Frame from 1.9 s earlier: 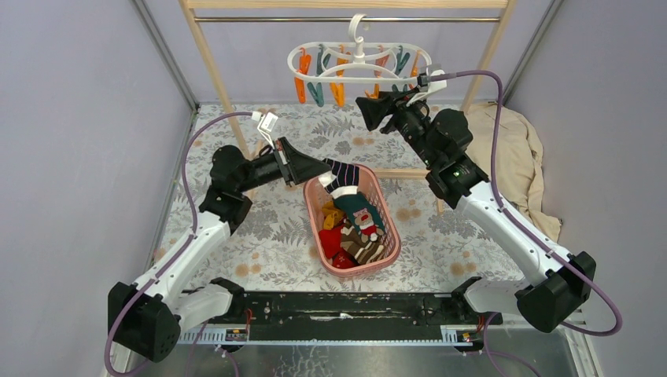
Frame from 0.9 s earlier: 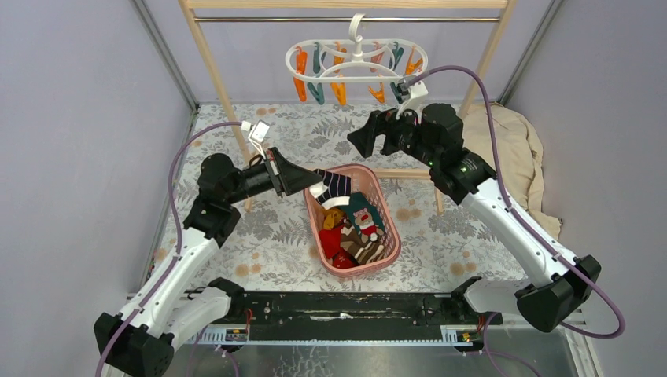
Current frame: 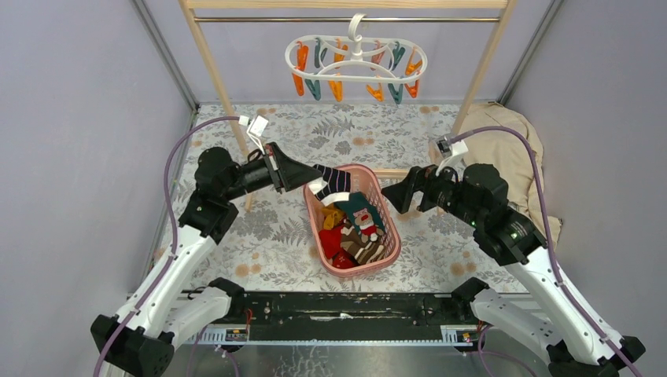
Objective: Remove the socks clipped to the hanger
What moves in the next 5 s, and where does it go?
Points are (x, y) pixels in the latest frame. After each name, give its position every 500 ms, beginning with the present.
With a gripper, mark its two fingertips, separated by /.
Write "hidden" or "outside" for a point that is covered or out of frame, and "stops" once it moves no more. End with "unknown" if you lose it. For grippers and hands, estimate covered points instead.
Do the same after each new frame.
navy white-striped sock: (330, 184) (340, 195) (338, 209) (338, 213) (338, 213) (338, 213) (331, 218) (323, 224) (317, 228) (317, 225) (325, 218)
pink laundry basket: (352, 220) (352, 220) (352, 220) (352, 220) (352, 220) (352, 220) (347, 224) (340, 229) (334, 230) (333, 222) (340, 213)
green Christmas sock: (362, 216) (362, 216) (362, 216) (362, 216) (362, 216) (362, 216) (356, 217) (348, 219) (341, 218) (336, 210) (338, 201)
brown striped sock: (361, 246) (361, 246) (361, 246) (361, 246) (361, 246) (361, 246) (358, 247) (355, 250) (353, 247) (356, 231) (363, 217)
red sock: (335, 248) (335, 248) (335, 248) (335, 248) (335, 248) (335, 248) (334, 252) (332, 258) (333, 259) (344, 249) (358, 235)
robot's left gripper: (322, 172)/(322, 172) (336, 182)/(336, 182) (332, 193)/(340, 193) (339, 175)/(348, 177) (344, 185)/(353, 186) (344, 183)/(353, 185) (343, 185)/(351, 187) (342, 187)/(350, 189) (334, 194)/(342, 196) (326, 194)/(334, 196) (321, 194)/(329, 196)
robot's right gripper: (384, 189)/(409, 180) (389, 204)/(413, 197) (388, 221)/(406, 217) (397, 232)/(404, 229) (406, 252)/(415, 249) (401, 257)/(411, 256) (395, 251)/(405, 250) (389, 247)/(395, 246) (388, 232)/(392, 232) (386, 206)/(390, 205) (386, 178)/(396, 176)

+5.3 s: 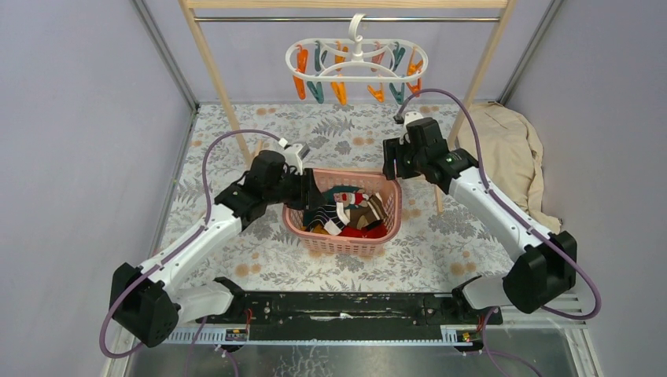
green Christmas sock: (339, 199) (339, 199) (333, 198) (324, 197) stops
robot's left gripper: (319, 199)/(327, 200) (314, 197)/(323, 198) (311, 201)/(319, 201) (302, 198)/(314, 199) (273, 179)/(299, 182) (253, 155)/(283, 155) (250, 180)/(275, 174) (245, 180)/(270, 174) (239, 180)/(265, 176) (227, 178)/(253, 174) (233, 185)/(257, 183)
robot's right gripper: (385, 170)/(405, 166) (400, 191)/(407, 190) (396, 198)/(403, 197) (389, 192)/(416, 189) (414, 188)/(445, 183) (416, 170)/(449, 164) (414, 179)/(446, 177) (437, 189)/(467, 194) (453, 193)/(482, 204) (441, 191)/(470, 196) (437, 186)/(466, 189)

